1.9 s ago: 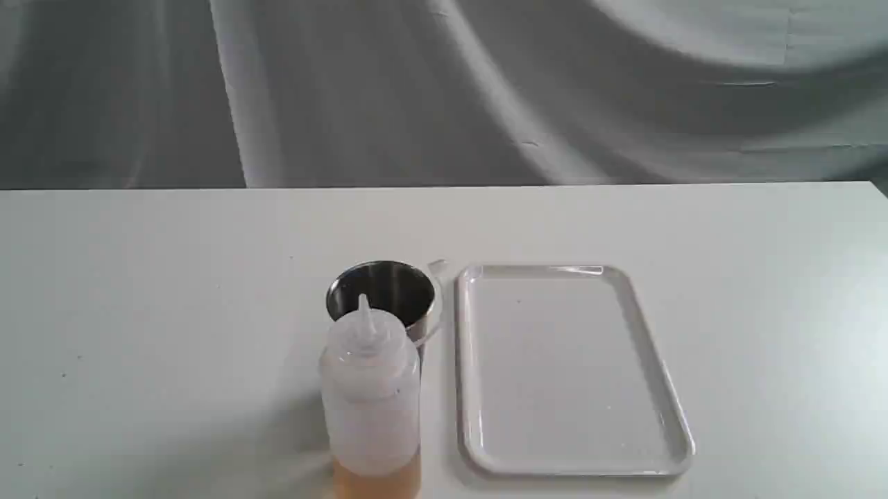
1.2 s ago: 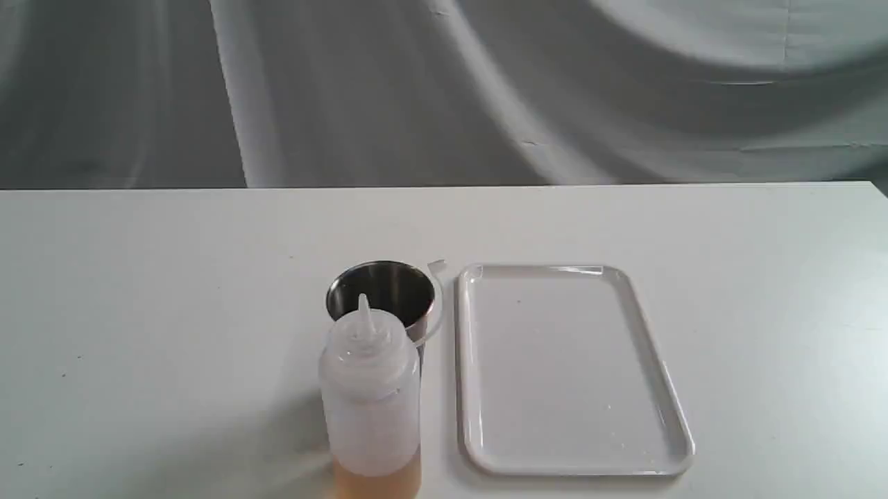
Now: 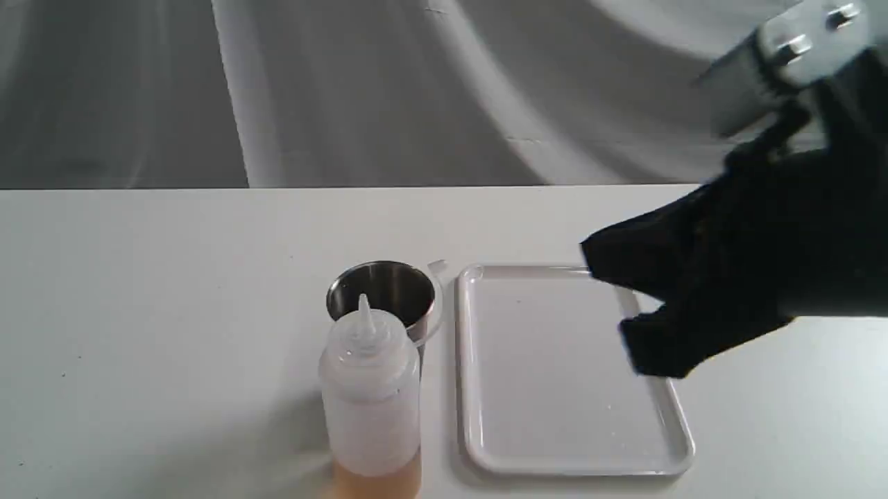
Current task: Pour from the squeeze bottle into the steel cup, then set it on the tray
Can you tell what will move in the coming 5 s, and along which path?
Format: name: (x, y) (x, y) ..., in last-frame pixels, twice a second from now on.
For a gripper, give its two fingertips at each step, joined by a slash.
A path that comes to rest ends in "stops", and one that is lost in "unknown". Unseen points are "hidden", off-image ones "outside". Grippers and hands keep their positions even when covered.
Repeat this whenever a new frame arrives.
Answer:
robot's right gripper: (608, 248)/(608, 248) (493, 283)/(493, 283) (491, 430)/(491, 430) (398, 462)/(398, 462) (400, 491)/(400, 491) outside/(467, 467) outside/(476, 430) outside/(463, 433) (344, 487)/(455, 414) (330, 468)/(444, 397) (322, 447)/(433, 387)

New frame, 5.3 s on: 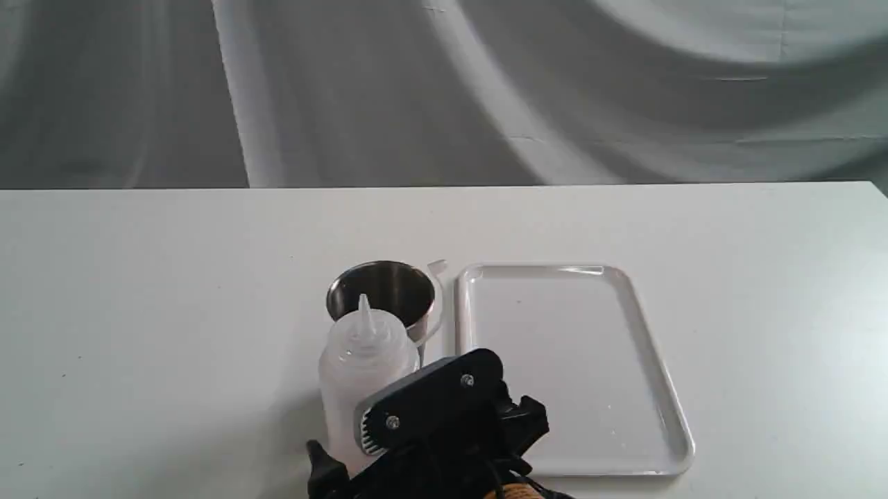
translucent squeeze bottle with amber liquid: (372, 408) (377, 402) (377, 402) (377, 402) (375, 403) (370, 406) (407, 373) (469, 317) (531, 262) (535, 230) (524, 204)
robot's right gripper: (323, 448)/(433, 388) (339, 455)/(443, 394) (340, 454)/(444, 393) (319, 450)/(425, 394) (325, 457)/(425, 403) (339, 449)/(415, 408) (314, 479)/(393, 421) (384, 387)/(462, 327) (538, 341)/(597, 278) (565, 236)/(601, 160) (561, 241)/(562, 158)

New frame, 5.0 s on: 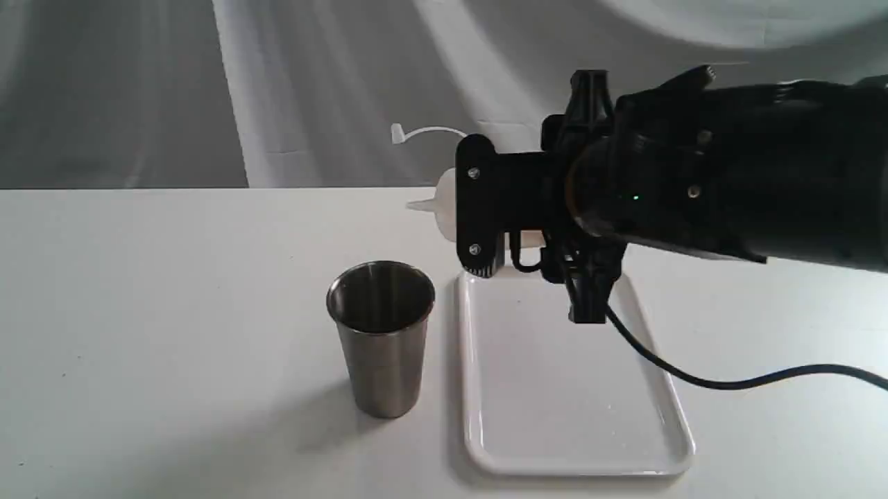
translucent squeeze bottle with amber liquid: (524, 204) (519, 204) (517, 195) (513, 180) (504, 164) (497, 152) (500, 150) (501, 150) (500, 149) (496, 147) (492, 149)
robot's right gripper: (561, 241)/(562, 158) (560, 232)/(549, 152) (555, 221)/(534, 146) (552, 198)/(525, 126) (534, 180)/(506, 109) (530, 169)/(493, 104) (533, 167)/(490, 105) stops

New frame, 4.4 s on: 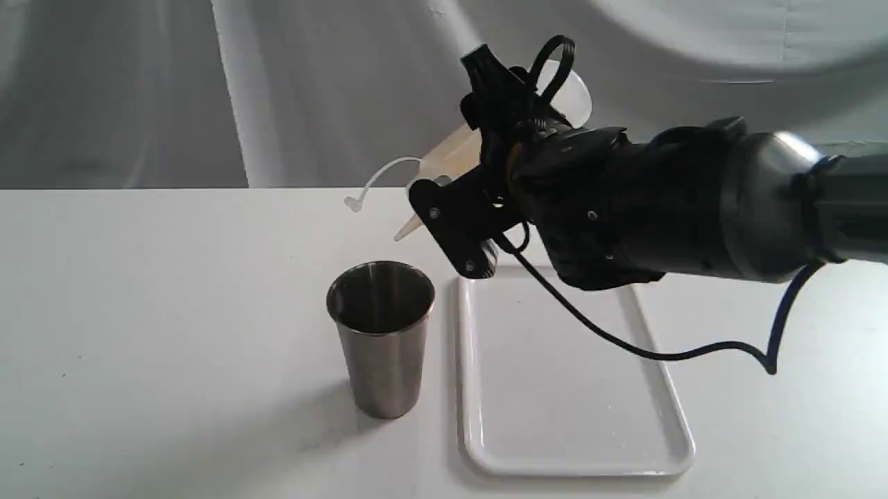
translucent squeeze bottle with amber liquid: (497, 147) (493, 149) (489, 151) (487, 152) (487, 151) (483, 150) (484, 149) (489, 148) (499, 161) (513, 203) (547, 219)
robot's right gripper: (529, 164)/(491, 99) (533, 161)/(487, 102) (521, 165)/(475, 106) (522, 165)/(475, 106) (521, 165)/(475, 106) (517, 168)/(480, 103) (516, 168)/(480, 103) (518, 179)/(506, 104) (495, 200)/(544, 137) (486, 235)/(557, 205) (521, 251)/(595, 239)

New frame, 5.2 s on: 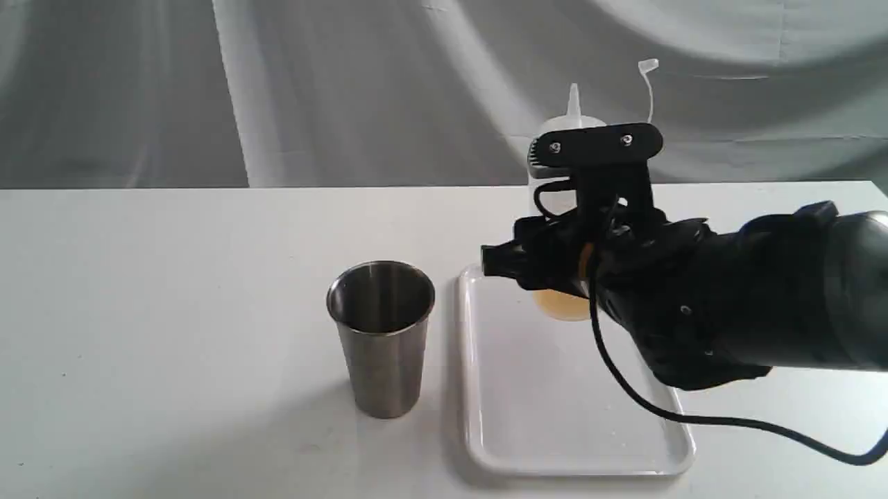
translucent squeeze bottle with amber liquid: (569, 215) (575, 232) (580, 250) (568, 248) (547, 236) (542, 241) (531, 257) (521, 272) (515, 281) (519, 283) (531, 290)
robot's right gripper: (531, 241)/(605, 234) (577, 229)/(650, 233) (550, 272)/(621, 271) (526, 253)/(595, 252) (505, 262)/(572, 258) (507, 264)/(574, 258) (493, 274)/(558, 266) (486, 291)/(550, 275) (488, 308)/(551, 290) (489, 309)/(552, 289) (483, 312)/(563, 284)

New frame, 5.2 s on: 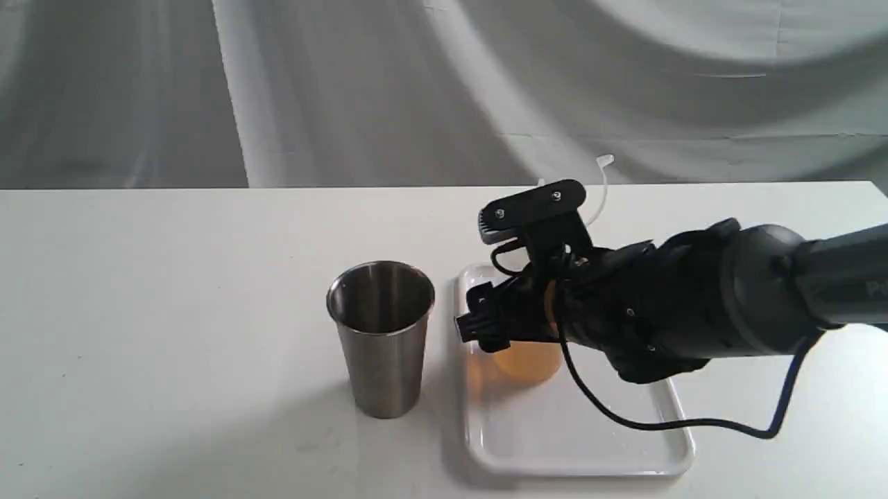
robot's right gripper: (485, 311)/(566, 285) (493, 239)/(582, 218) (511, 200)/(606, 180) (535, 169)/(637, 149) (575, 130)/(690, 108) (786, 174)/outside outside outside outside outside outside

